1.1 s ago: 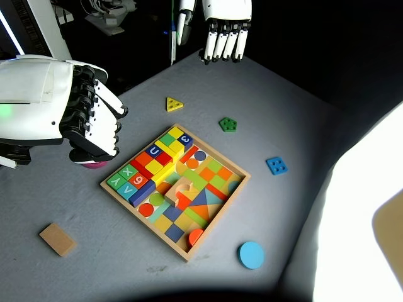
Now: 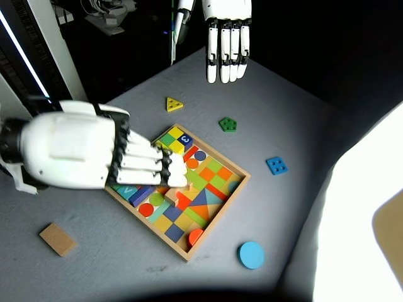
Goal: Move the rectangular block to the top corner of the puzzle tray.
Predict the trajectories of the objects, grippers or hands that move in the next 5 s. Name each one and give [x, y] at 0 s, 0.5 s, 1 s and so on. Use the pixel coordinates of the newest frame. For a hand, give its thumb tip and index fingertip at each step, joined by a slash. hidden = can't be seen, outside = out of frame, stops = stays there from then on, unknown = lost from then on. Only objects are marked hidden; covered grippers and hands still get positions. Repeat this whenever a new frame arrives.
left robot hand: [128, 119]/[179, 159] [147, 140]/[192, 177] [158, 147]/[195, 178] [162, 150]/[189, 179] [164, 150]/[189, 179] [165, 149]/[189, 178] [165, 151]/[188, 180] [164, 156]/[187, 185] [167, 165]/[189, 198] [167, 174]/[189, 208] [171, 183]/[192, 219]

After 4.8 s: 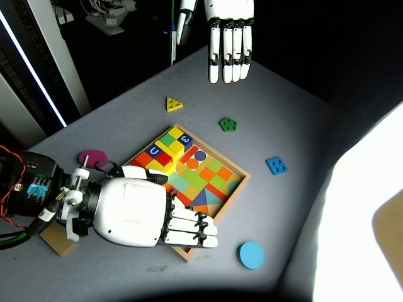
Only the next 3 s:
left robot hand: [168, 180]/[190, 215] [174, 186]/[195, 223] [178, 188]/[201, 225] [178, 180]/[204, 220] [178, 173]/[208, 215] [159, 142]/[183, 182] [152, 131]/[170, 168]
right robot hand: [180, 44]/[213, 82] [180, 44]/[213, 82] [180, 44]/[213, 82] [180, 44]/[213, 82] [180, 44]/[213, 82] [181, 45]/[209, 80] [182, 45]/[209, 65]

